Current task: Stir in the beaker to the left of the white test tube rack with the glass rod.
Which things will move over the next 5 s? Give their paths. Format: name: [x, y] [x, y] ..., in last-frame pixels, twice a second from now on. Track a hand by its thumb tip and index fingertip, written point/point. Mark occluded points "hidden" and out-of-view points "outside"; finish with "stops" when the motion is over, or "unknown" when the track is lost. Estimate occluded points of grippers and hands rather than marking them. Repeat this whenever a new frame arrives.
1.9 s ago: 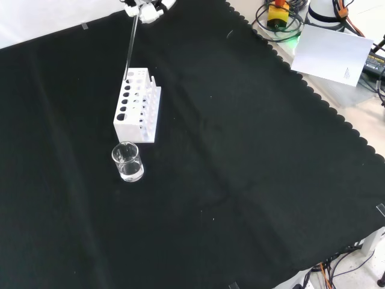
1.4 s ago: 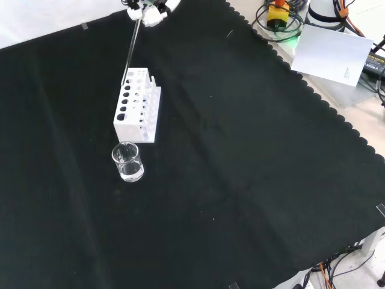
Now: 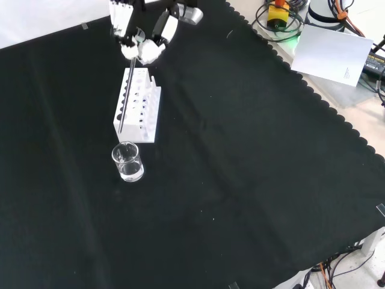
glass rod: [128, 90] [128, 105] [125, 108] [128, 107] [126, 109] [129, 116] [132, 122] [131, 127] [130, 135] [123, 133] [124, 129]
robot hand: [142, 58]/[132, 54] [140, 73]/[129, 71] [135, 77]/[125, 76] [138, 75]/[127, 74] [136, 79]/[126, 78] [139, 88]/[129, 87] [142, 96]/[132, 95] [140, 101]/[130, 101] [138, 110]/[129, 111] [130, 109]/[120, 110] [131, 105]/[121, 106]

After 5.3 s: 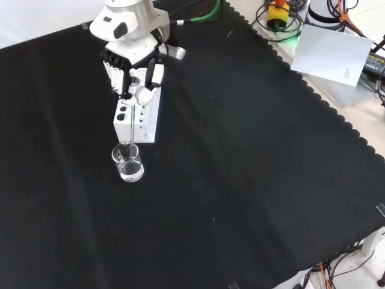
glass rod: [132, 126] [126, 130] [120, 134] [121, 128] [130, 130] [125, 134] [118, 137] [123, 137] [128, 138] [126, 136] [118, 131]
robot hand: [140, 101]/[131, 102] [133, 106]/[123, 107] [125, 111]/[116, 112] [128, 102]/[118, 103] [139, 104]/[129, 105] [131, 110]/[122, 111] [123, 115]/[114, 117] [129, 114]/[119, 116] [135, 114]/[125, 115] [132, 112]/[123, 114] [122, 107]/[112, 109]

